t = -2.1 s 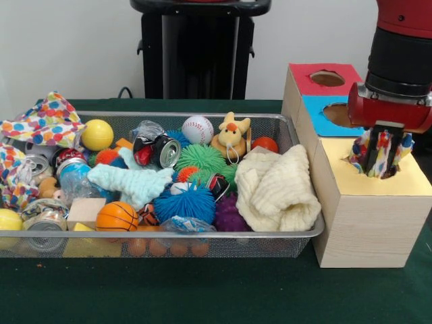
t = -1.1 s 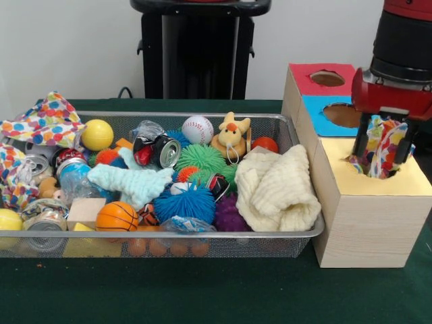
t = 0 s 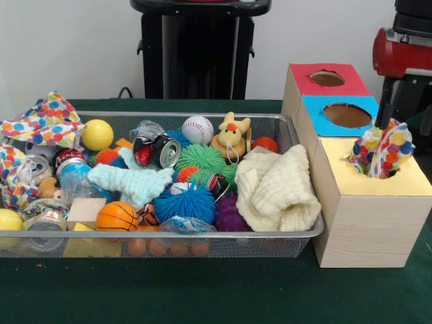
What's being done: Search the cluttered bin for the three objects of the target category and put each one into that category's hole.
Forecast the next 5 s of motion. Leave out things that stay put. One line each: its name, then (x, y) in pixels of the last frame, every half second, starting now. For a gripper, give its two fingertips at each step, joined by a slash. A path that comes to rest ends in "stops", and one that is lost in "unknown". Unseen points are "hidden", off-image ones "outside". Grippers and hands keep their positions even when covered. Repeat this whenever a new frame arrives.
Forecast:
gripper: (416, 133)/(384, 129) (414, 130)/(382, 127) (397, 125)/(397, 125) (406, 118)/(406, 118) (388, 113)/(388, 113) (363, 120)/(363, 120) (359, 126)/(359, 126) (359, 123)/(359, 123) (363, 118)/(363, 118) (366, 118)/(366, 118) (368, 118)/(368, 118)

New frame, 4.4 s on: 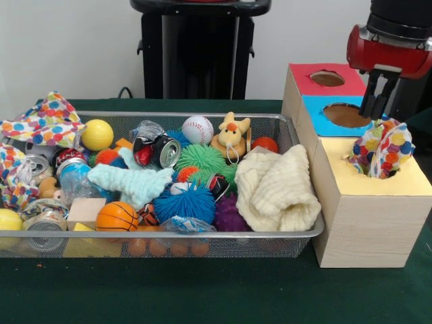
polka dot cloth: (382, 148) (382, 148) (382, 148) (383, 149) (382, 151) (381, 153) (378, 161) (372, 167) hidden hidden hidden
gripper: (366, 118)/(366, 118) (368, 118)/(368, 118) (375, 121)/(375, 121) (390, 134)/(390, 134) (392, 146)/(392, 146) (387, 157)/(387, 157) (382, 171)/(382, 171) (359, 184)/(359, 184) (352, 200)/(352, 200) (361, 211)/(361, 211) (372, 200)/(372, 200)

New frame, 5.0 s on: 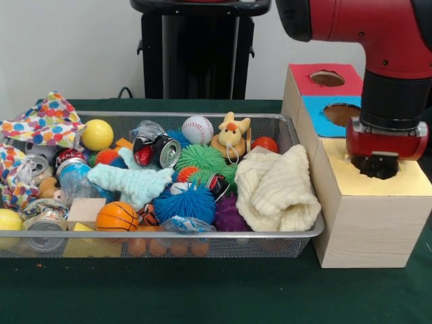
gripper: (373, 196)/(373, 196) (362, 168)/(362, 168) (380, 145)/(380, 145) (392, 113)/(392, 113) (338, 77)/(338, 77) (239, 60)/(239, 60) (167, 81)/(167, 81) (121, 99)/(121, 99) (96, 109)/(96, 109) (93, 114)/(91, 113) (100, 119)/(71, 112)

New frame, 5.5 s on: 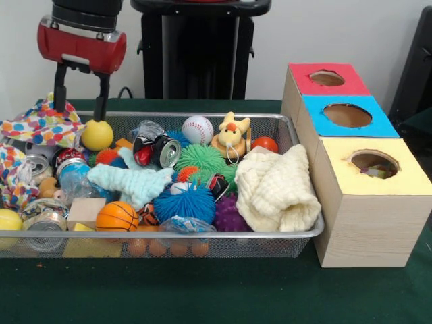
gripper: (89, 119)/(59, 113) (51, 115)/(23, 108) (38, 123)/(13, 116) (69, 131)/(45, 126) (85, 136)/(62, 132) (79, 132)/(57, 128) (76, 131)/(55, 127) (91, 141)/(68, 138) (102, 136)/(78, 134) (99, 128)/(75, 126) (85, 127)/(62, 124)

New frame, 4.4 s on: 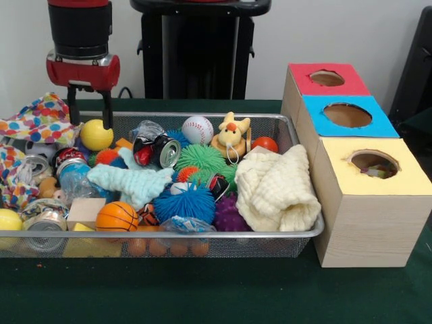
polka dot cloth: (41, 122) (42, 122) (42, 122) (42, 122) (42, 124) (47, 129) (51, 131) (59, 141) (54, 148) (53, 156) (62, 138)
yellow ball: (97, 135) (97, 135) (97, 135) (97, 135) (97, 135) (100, 137) (102, 138) (105, 134) (100, 134) (94, 137) (91, 139)
crushed cola can: (70, 164) (70, 164) (70, 164) (70, 164) (70, 164) (70, 164) (70, 165) (72, 167) (66, 176) (62, 179) (66, 173)
gripper: (100, 128)/(76, 126) (88, 127)/(64, 124) (78, 127)/(56, 125) (64, 124)/(42, 121) (60, 126)/(39, 123) (75, 141)/(55, 138) (76, 143)/(56, 141) (88, 153)/(67, 152) (79, 165)/(61, 165) (62, 177)/(62, 177) (70, 160)/(70, 160)

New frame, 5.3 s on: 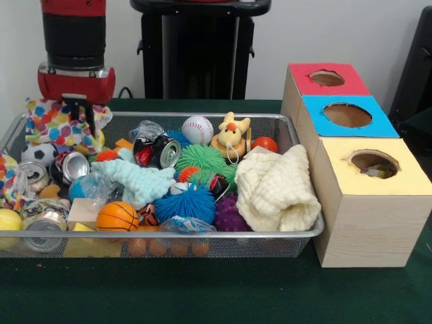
polka dot cloth: (67, 126) (88, 100) (156, 88) (238, 89) (293, 99) (315, 116) (330, 135) (347, 145) (364, 146) (374, 147) (382, 149)
crushed cola can: (69, 168) (78, 169) stops
gripper: (80, 144)/(80, 144) (104, 122)/(104, 122) (177, 111)/(177, 111) (272, 111)/(272, 111) (321, 118)/(321, 118) (338, 135)/(338, 135) (353, 157)/(353, 157) (372, 164)/(372, 164) (387, 164)/(387, 164) (402, 164)/(402, 164) (408, 169)/(408, 169)

